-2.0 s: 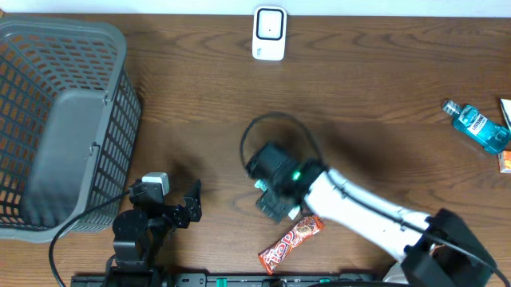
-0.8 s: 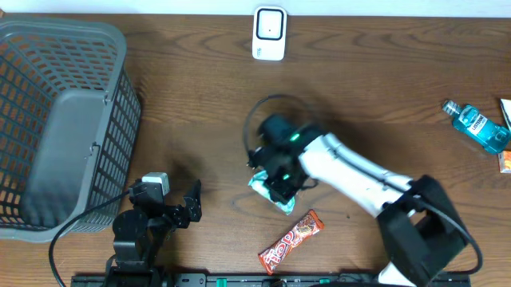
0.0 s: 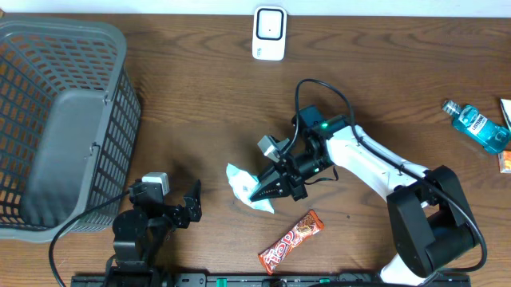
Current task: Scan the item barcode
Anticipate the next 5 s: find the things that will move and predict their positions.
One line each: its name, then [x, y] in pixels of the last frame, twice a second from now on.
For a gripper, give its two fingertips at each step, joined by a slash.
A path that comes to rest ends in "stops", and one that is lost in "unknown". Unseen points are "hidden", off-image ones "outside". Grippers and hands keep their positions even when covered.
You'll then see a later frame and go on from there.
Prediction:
light teal wipes packet: [249, 188] [248, 186] [259, 137] [272, 71] [280, 33] [301, 35] [334, 51] [372, 74] [411, 97] [446, 119] [446, 119]
blue mouthwash bottle: [477, 127] [477, 127] [477, 127] [477, 127] [477, 127] [477, 127] [477, 127] hidden hidden hidden [493, 139]
robot's right gripper: [250, 195]/[250, 195] [249, 195]/[249, 194] [258, 152]/[259, 152] [280, 85]/[280, 84] [289, 36]/[290, 35] [297, 32]/[297, 32] [340, 62]/[341, 62] [412, 104]/[413, 104] [435, 118]/[458, 123] [414, 72]/[457, 86] [345, 85]/[396, 92]

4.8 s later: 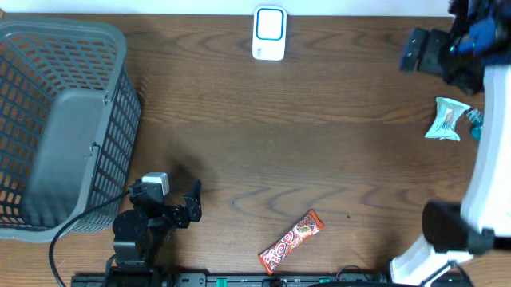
red candy bar: [291, 242] [291, 242] [291, 242] [287, 240] [283, 206] [282, 173] [286, 175] [291, 176] [286, 178] [275, 180] [265, 183]
robot's right gripper: [400, 60]/[452, 72] [294, 141]/[340, 154] [276, 222]/[304, 239] [286, 238]/[287, 239] [278, 189]/[278, 189] [281, 175]/[290, 172] [274, 171]/[293, 163] [276, 179]/[296, 170] [298, 184]/[298, 184] [270, 180]/[270, 180] [259, 185]/[259, 185]

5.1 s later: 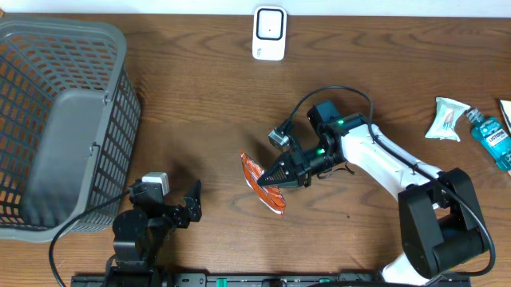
red candy bar: [263, 184] [264, 188] [263, 181] [270, 160] [289, 117] [289, 77] [276, 37] [310, 43] [392, 56] [462, 103] [484, 150]
robot's right gripper: [259, 184]/[259, 184] [259, 184]/[259, 184] [259, 184]/[259, 184] [259, 165]/[259, 165] [284, 125]/[284, 125] [289, 48]/[289, 48] [278, 13]/[278, 13] [303, 26]/[303, 26] [414, 52]/[414, 52] [479, 114]/[479, 114] [478, 160]/[478, 160]

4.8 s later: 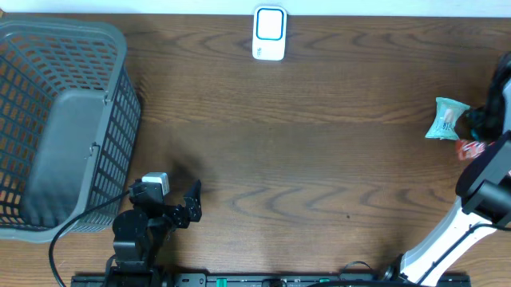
red candy bar: [488, 147] [479, 156] [469, 165] stops
robot's right gripper: [492, 148]/[492, 148] [490, 132]/outside outside outside [497, 222]/outside [441, 178]/[493, 193] [412, 157]/[454, 171] [397, 156]/[435, 169] [383, 159]/[427, 165] stops

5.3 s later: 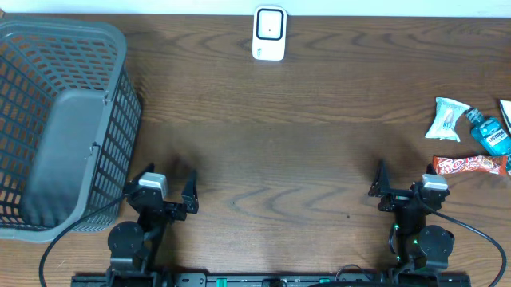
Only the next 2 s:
robot's left gripper: [153, 164]/[193, 171] [143, 161]/[186, 167] [141, 162]/[184, 166] [137, 162]/[179, 165] [136, 163]/[178, 164]

